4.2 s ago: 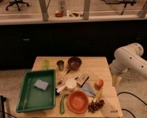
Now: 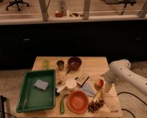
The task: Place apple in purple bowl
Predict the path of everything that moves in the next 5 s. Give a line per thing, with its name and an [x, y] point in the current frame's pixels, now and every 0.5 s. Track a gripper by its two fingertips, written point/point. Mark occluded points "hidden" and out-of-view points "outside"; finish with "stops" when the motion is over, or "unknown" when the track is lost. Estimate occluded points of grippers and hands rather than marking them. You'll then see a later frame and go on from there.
red apple: [99, 83] [99, 83] [99, 83] [99, 83] [99, 84] [98, 81] [97, 79] [96, 76] [95, 74] [93, 72] [92, 69]
robot's right gripper: [106, 92]/[101, 78] [105, 92]/[101, 78] [105, 92]/[101, 78] [105, 91]/[100, 77] [103, 90]/[97, 78] [98, 86]/[97, 84] [97, 85]/[97, 84] [99, 81]/[99, 80] [99, 78]/[98, 78] [96, 75]/[96, 74] [94, 72]/[93, 72]

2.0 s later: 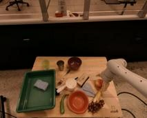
red apple: [99, 84] [98, 81] [97, 79] [96, 76] [95, 74] [93, 72] [92, 69] [91, 67] [90, 65] [88, 65] [87, 64]
robot's right gripper: [103, 90]/[97, 78] [98, 86]/[97, 84] [97, 85]/[97, 84] [99, 81]/[99, 80] [99, 78]/[98, 78] [96, 75]/[96, 74] [94, 72]/[93, 72] [92, 69]/[91, 69] [88, 66]/[88, 65] [85, 64]/[84, 63] [82, 62]/[82, 61]

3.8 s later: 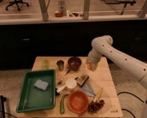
red apple: [90, 65] [89, 65] [88, 64] [86, 64] [85, 63] [83, 62] [82, 62] [80, 61] [79, 60] [77, 60] [77, 59]
robot's right gripper: [89, 67]/[89, 66] [86, 64]/[85, 64] [83, 63]/[83, 62] [80, 62]/[80, 61] [78, 61]/[78, 61] [77, 61]/[76, 61] [76, 61]/[76, 61] [76, 62]/[75, 60] [77, 63]/[74, 60] [77, 63]/[74, 59] [78, 63]/[73, 58]

